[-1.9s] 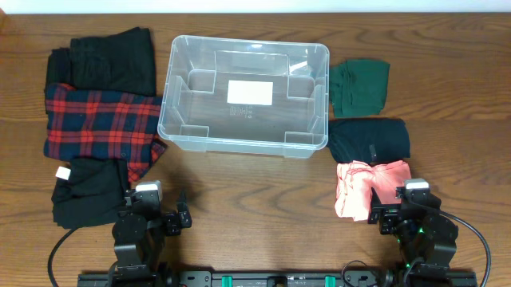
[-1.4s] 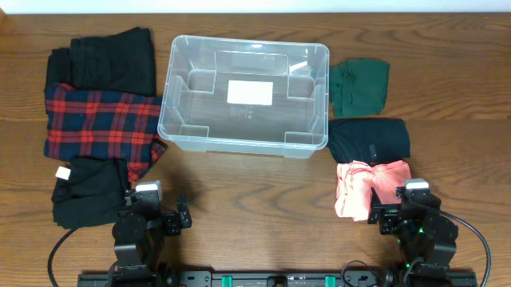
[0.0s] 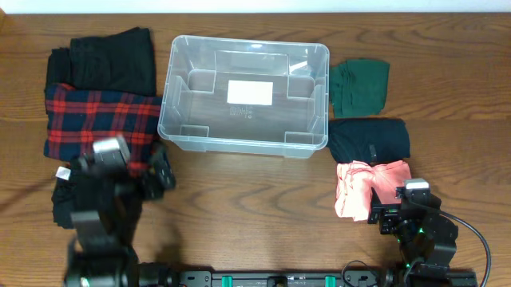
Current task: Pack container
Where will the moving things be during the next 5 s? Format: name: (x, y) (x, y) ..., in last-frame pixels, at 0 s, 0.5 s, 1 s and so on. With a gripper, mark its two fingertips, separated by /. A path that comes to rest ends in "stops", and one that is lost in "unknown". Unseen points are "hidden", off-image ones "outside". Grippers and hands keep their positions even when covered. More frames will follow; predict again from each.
small black garment with white tag: (91, 192) (91, 192) (91, 192) (91, 192) (91, 192) (95, 191) (99, 190) (100, 121) (128, 56) (266, 73) (267, 103)
robot's left gripper: (117, 153)/(161, 143) (67, 130)/(111, 102) (41, 218)/(49, 172) (75, 227)/(82, 187) (83, 227)/(90, 190) (82, 230)/(89, 193) (86, 210)/(87, 203) (53, 155)/(55, 149) (128, 48)/(131, 47) (253, 68)/(256, 67) (251, 96)/(254, 94)

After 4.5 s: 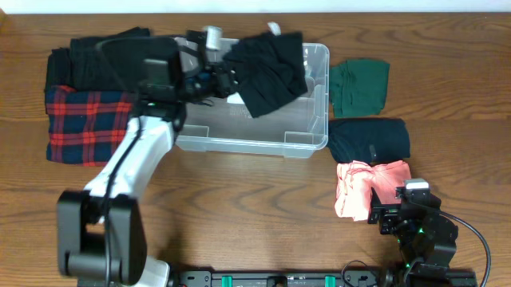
small black garment with white tag: (266, 73) (267, 103) (272, 104) (281, 108) (272, 107) stops
red and navy plaid shirt: (107, 130) (107, 130) (107, 130) (107, 130) (107, 130) (107, 130) (107, 130) (107, 130) (108, 130) (108, 129) (117, 113)
robot's left gripper: (253, 68)/(256, 67) (251, 96)/(254, 94) (255, 97)/(259, 96) (261, 106)/(274, 103) (216, 80)/(242, 67) (86, 144)/(106, 107) (78, 192)/(81, 156) (86, 181)/(88, 149) (92, 158)/(93, 149) (81, 133)/(81, 132) (106, 58)/(107, 58)

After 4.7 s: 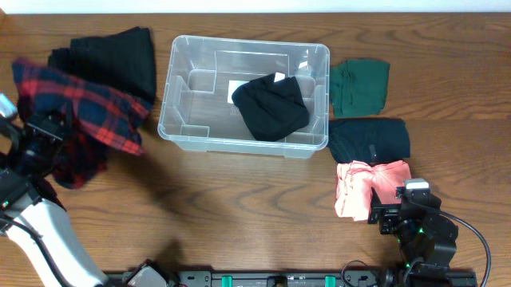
red and navy plaid shirt: (80, 120) (149, 107) (218, 94) (249, 85) (261, 80) (272, 74) (249, 91) (247, 94) (248, 96) stops
robot's left gripper: (69, 97)/(70, 97) (164, 56)/(165, 56) (208, 70)/(209, 70) (213, 82)/(214, 82) (194, 40)/(194, 40) (249, 54)/(249, 54) (199, 78)/(205, 72) (188, 73)/(201, 63) (196, 71)/(217, 65) (205, 115)/(228, 111) (193, 98)/(227, 92)

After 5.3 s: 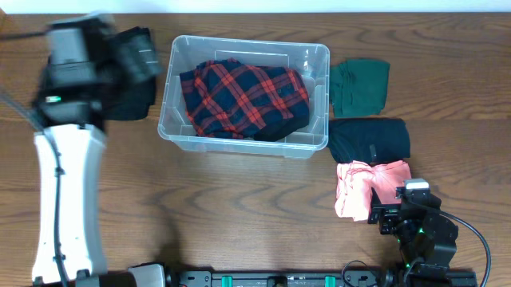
large black folded garment: (101, 75) (101, 75) (101, 75) (98, 68) (92, 55) (87, 43) (124, 36) (200, 34) (275, 32) (280, 68) (260, 98)
robot's left gripper: (105, 77)/(143, 54) (65, 118)/(75, 86) (79, 122)/(83, 92) (86, 106)/(89, 88) (95, 96)/(95, 95) (56, 37)/(57, 37) (160, 13)/(161, 13) (268, 32)/(269, 32) (282, 4)/(283, 4) (269, 71)/(269, 71) (232, 113)/(237, 112)

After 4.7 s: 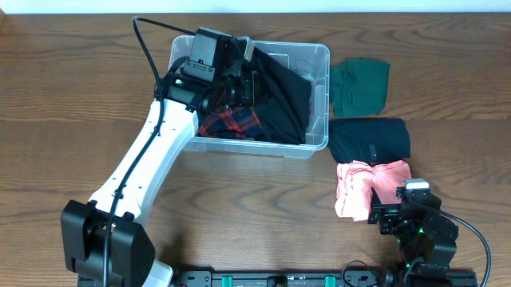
red and navy plaid shirt: (244, 100) (247, 103) hidden hidden hidden (238, 99) (231, 94) (218, 94) (214, 96) stops
large black folded garment: (265, 94) (256, 102) (256, 102) (260, 100) (252, 100) (242, 99) (234, 93) (223, 92) (218, 94) stops
clear plastic bin: (244, 96) (246, 100) (248, 99) (250, 96) (244, 97) (237, 96) (229, 91) (216, 91) (212, 92) stops
robot's left gripper: (258, 90)/(259, 90) (196, 122)/(220, 119) (210, 79)/(226, 77) (244, 112)/(256, 110) (236, 107)/(247, 102) (229, 112)/(239, 106) (217, 104)/(225, 96) (211, 104)/(221, 95) (162, 78)/(200, 60) (64, 99)/(116, 74) (41, 105)/(95, 77)
robot's right gripper: (373, 189)/(415, 187) (373, 189)/(415, 187) (373, 189)/(415, 187) (373, 189)/(415, 187) (373, 189)/(415, 187) (373, 189)/(415, 187) (373, 189)/(415, 187) (373, 189)/(415, 187) (373, 189)/(415, 187) (360, 175)/(398, 170) (370, 151)/(401, 146)

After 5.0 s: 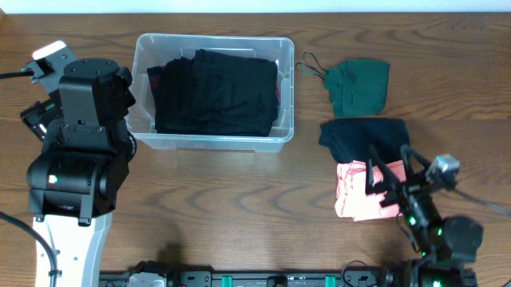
green folded garment: (359, 88) (359, 88) (359, 88) (359, 88) (350, 87) (319, 43) (214, 43) (187, 61) (184, 80) (182, 88) (180, 88)
robot's right gripper: (370, 151)/(401, 146) (376, 53)/(410, 54) (383, 53)/(410, 68) (377, 79)/(394, 96) (362, 91)/(362, 92) (344, 30)/(344, 30) (224, 35)/(225, 35) (186, 83)/(187, 83) (191, 96)/(198, 97) (269, 52)/(285, 53) (383, 98)/(412, 112)

